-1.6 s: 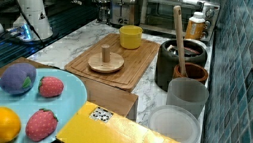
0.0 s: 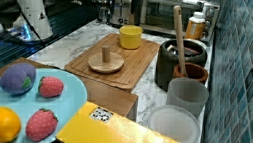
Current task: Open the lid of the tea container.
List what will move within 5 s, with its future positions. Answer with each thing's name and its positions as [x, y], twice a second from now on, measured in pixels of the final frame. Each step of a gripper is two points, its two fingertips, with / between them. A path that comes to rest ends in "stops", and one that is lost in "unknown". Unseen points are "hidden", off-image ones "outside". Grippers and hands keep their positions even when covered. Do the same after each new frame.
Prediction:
round wooden lid: [106, 60] [106, 60] [106, 60] [106, 60] [106, 60] [106, 60] [106, 60] [106, 60] [108, 61] [109, 62] [111, 57]
robot gripper: outside outside [97, 44]/[121, 43] [97, 46]/[120, 46] [95, 51]/[119, 50] [94, 55]/[118, 54] [94, 57]/[118, 57] [94, 59]/[117, 59] [99, 60]/[116, 60] [104, 60]/[115, 61] [107, 56]/[116, 57]

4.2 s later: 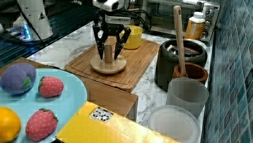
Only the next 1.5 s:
round wooden lid: [108, 62] [110, 62] [112, 52] [115, 43]
robot gripper: [102, 60]/[115, 60] [105, 60]/[115, 61] [108, 52]/[117, 52] [110, 43]/[119, 43]

